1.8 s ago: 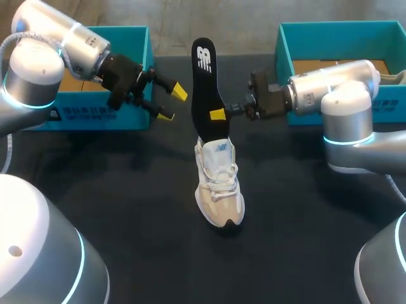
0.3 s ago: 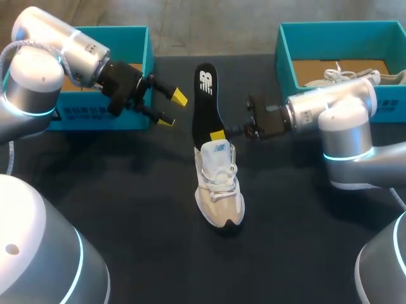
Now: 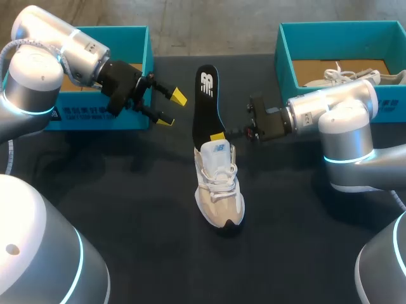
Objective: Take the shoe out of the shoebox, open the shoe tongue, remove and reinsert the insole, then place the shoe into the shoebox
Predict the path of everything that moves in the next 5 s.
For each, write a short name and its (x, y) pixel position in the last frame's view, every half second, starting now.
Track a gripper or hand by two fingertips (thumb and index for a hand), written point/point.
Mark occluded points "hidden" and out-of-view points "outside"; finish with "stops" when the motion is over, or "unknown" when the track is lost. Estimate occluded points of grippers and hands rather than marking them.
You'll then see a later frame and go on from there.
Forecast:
black insole with white logo: (211, 122) (213, 120) (213, 120) (212, 125) (212, 130) (212, 133) (213, 133) (213, 136) (214, 142) (215, 146) (215, 146)
human hand on the left: outside outside outside outside outside (28, 14)/(20, 22) outside outside outside (88, 18)/(87, 25) (87, 19)/(86, 26)
robot's right gripper: (211, 140)/(211, 140) (210, 137)/(211, 136) (212, 127)/(212, 126) (210, 130)/(210, 130) (211, 138)/(211, 137) (212, 142)/(212, 142) (210, 135)/(210, 132) (207, 135)/(207, 134) (207, 145)/(207, 145) (205, 144)/(205, 142) (212, 136)/(212, 134)

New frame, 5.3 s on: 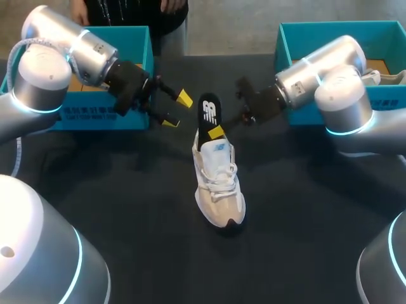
black insole with white logo: (214, 147) (213, 156) (214, 158) (216, 158) (216, 159) (216, 161) (216, 164) (216, 166) (216, 168) (216, 172) (217, 175)
robot's right gripper: (210, 136)/(210, 135) (208, 145)/(208, 145) (209, 148)/(209, 148) (209, 142)/(209, 141) (209, 137)/(209, 136) (208, 145)/(208, 144) (206, 145)/(207, 144) (209, 134)/(210, 132) (211, 132)/(211, 132) (207, 142)/(207, 142) (205, 148)/(205, 148)

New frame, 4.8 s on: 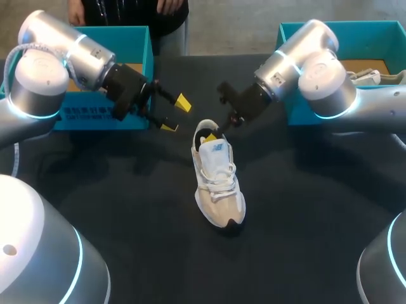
robot's left gripper: (188, 110)/(176, 127) (189, 111)/(177, 128) (190, 111)/(178, 128) (189, 111)/(178, 128) (187, 108)/(175, 125) (184, 108)/(171, 125) (174, 93)/(160, 110) (158, 80)/(144, 98) (140, 72)/(126, 90) stops
robot's right gripper: (205, 146)/(205, 146) (205, 148)/(206, 147) (204, 141)/(205, 139) (206, 135)/(207, 132) (206, 123)/(207, 119) (205, 118)/(205, 117) (208, 119)/(208, 119) (208, 115)/(208, 115) (209, 117)/(209, 117) (207, 121)/(207, 121) (209, 129)/(209, 129)

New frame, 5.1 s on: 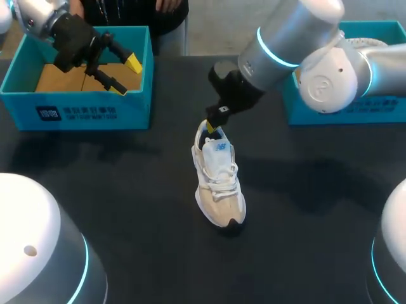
robot's right gripper: (209, 130)/(209, 130) (207, 130)/(207, 130) (207, 130)/(207, 130) (214, 138)/(214, 138) (214, 142)/(214, 142) (208, 149)/(208, 149) (212, 155)/(212, 155) (210, 160)/(210, 160) (209, 145)/(209, 145) (209, 152)/(209, 152) (210, 143)/(210, 143)

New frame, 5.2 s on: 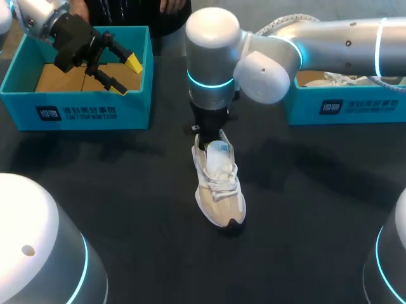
robot's right gripper: (209, 145)/(209, 145) (207, 151)/(207, 151) (207, 146)/(207, 146) (207, 146)/(207, 146) (212, 148)/(212, 148) (217, 154)/(217, 154) (210, 156)/(225, 153) (204, 157)/(231, 150) (202, 152)/(231, 144) (202, 145)/(231, 138) (201, 144)/(224, 139)

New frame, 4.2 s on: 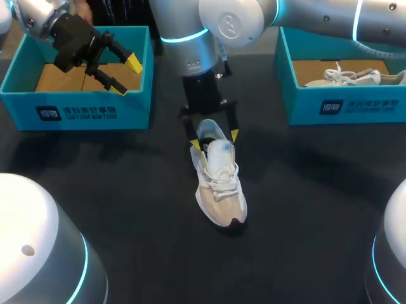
human hand on the left: (93, 19)/(91, 26) (92, 19)/(90, 26) (92, 18)/(90, 25) (91, 18)/(89, 25) (92, 18)/(90, 26) (98, 18)/(95, 26) (108, 18)/(103, 24) (112, 18)/(109, 24) (115, 17)/(114, 24) outside outside
human hand on the right: outside outside outside (166, 11)/(173, 13) (169, 10)/(176, 13) (183, 10)/(189, 13) (198, 5)/(205, 9) (202, 5)/(210, 8) (204, 5)/(212, 8) (193, 5)/(201, 8) (174, 6)/(181, 8)
robot's right gripper: (202, 148)/(231, 141) (199, 143)/(226, 136) (204, 147)/(221, 144) (215, 157)/(229, 155) (219, 158)/(229, 157) (216, 158)/(226, 156) (213, 158)/(224, 156) (212, 164)/(222, 162) (212, 165)/(223, 163) (214, 162)/(224, 160) (218, 153)/(224, 152)

